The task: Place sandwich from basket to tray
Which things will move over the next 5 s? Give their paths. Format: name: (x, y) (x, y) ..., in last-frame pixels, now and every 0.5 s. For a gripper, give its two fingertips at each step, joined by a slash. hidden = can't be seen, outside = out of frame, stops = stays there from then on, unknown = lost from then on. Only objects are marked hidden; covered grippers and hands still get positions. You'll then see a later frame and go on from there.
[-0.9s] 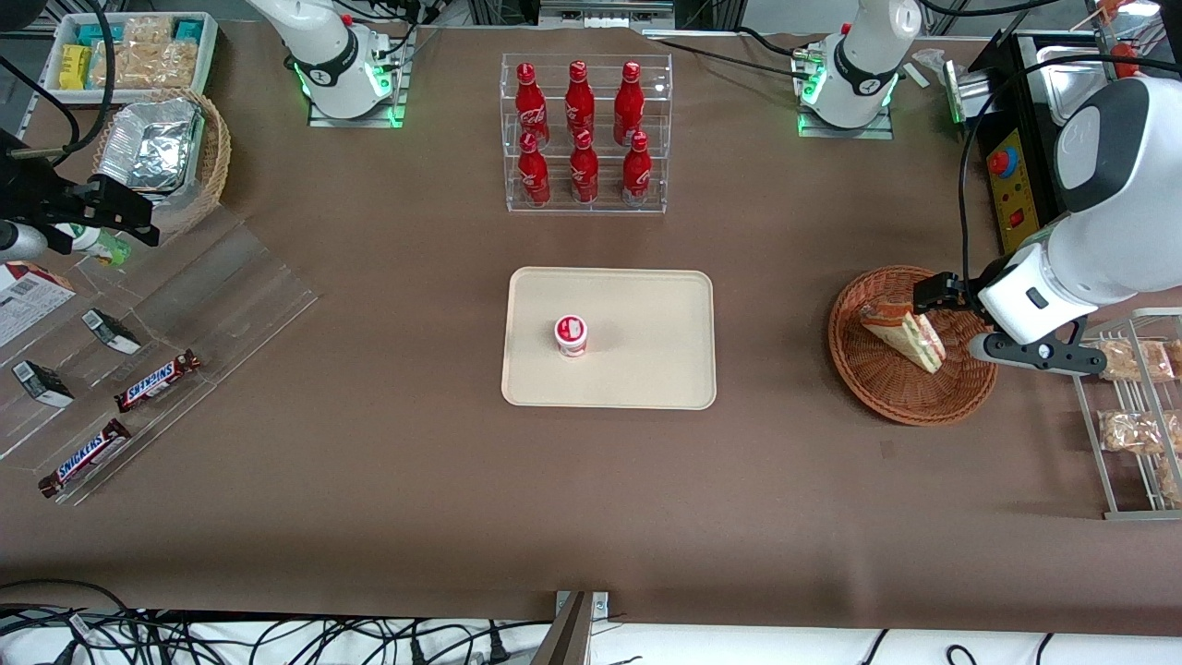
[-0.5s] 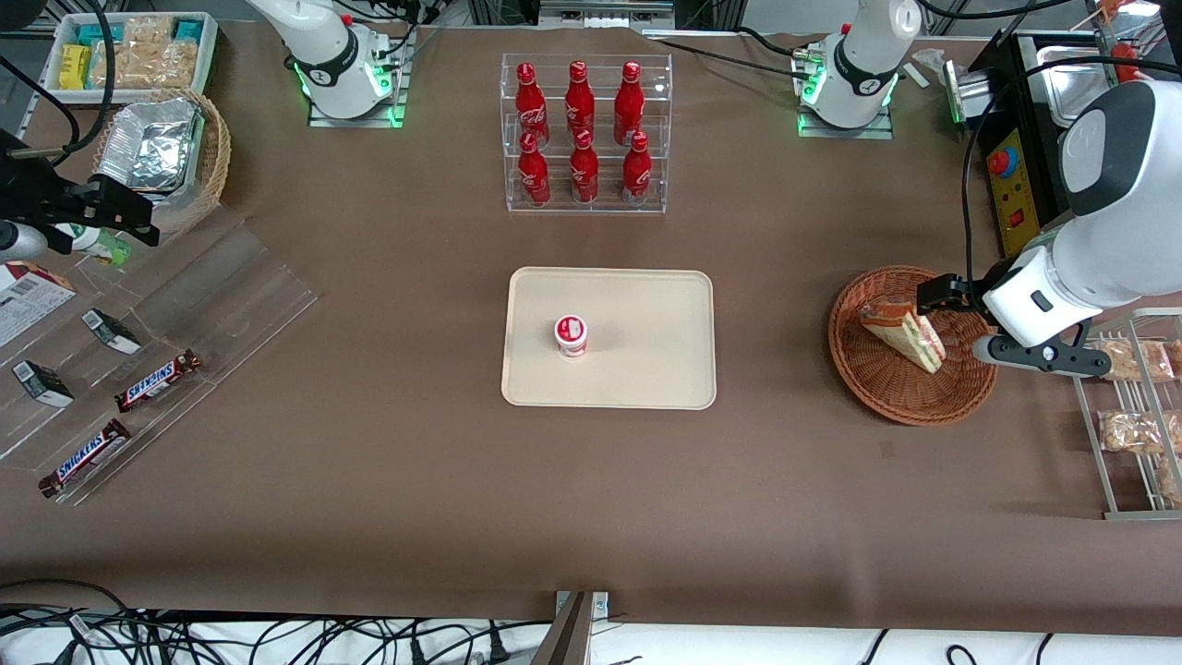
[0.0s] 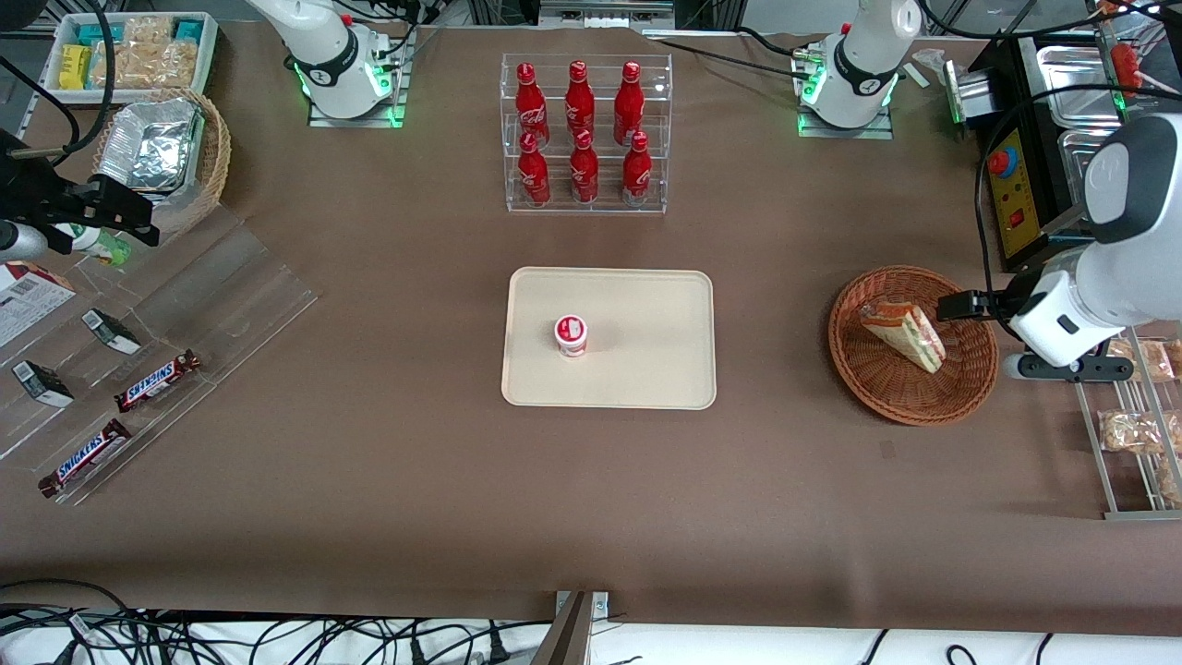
wrapped triangular sandwich: (905, 336) (905, 336) (905, 336) (905, 336) (905, 336) (905, 336) (907, 338) (909, 330) (858, 318) (771, 324) (728, 331)
gripper: (941, 314)/(1004, 316) (939, 343)/(989, 321) (914, 335)/(951, 300) (903, 336)/(933, 297) (901, 339)/(928, 299) (898, 343)/(920, 302) (902, 332)/(910, 317) (911, 319)/(924, 306) (865, 305)/(884, 296) (760, 301)/(779, 295) (681, 301)/(700, 300)

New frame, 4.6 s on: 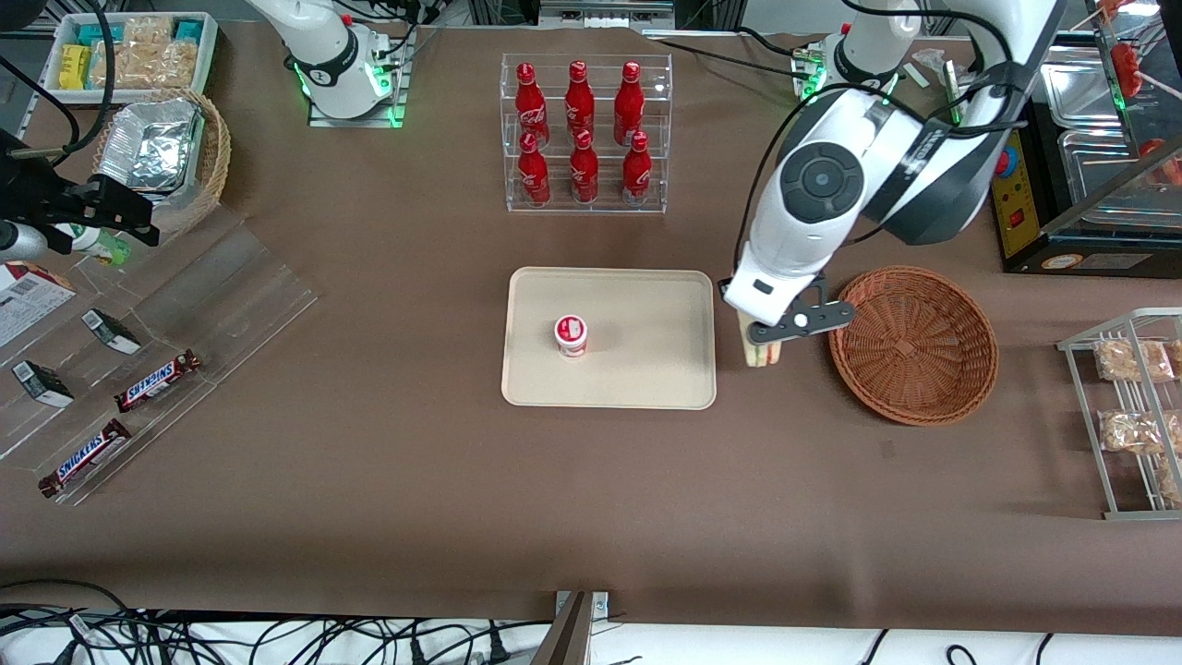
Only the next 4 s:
wrapped triangular sandwich: (755, 325) (723, 332) (691, 339) (659, 345) stops
gripper: (748, 302)/(767, 297) (674, 304)/(693, 303) (647, 323)/(664, 320) (650, 328)/(667, 325) (652, 326)/(668, 324) (643, 326)/(678, 321) (648, 333)/(700, 320) (701, 340)/(759, 323) (816, 335)/(885, 328)

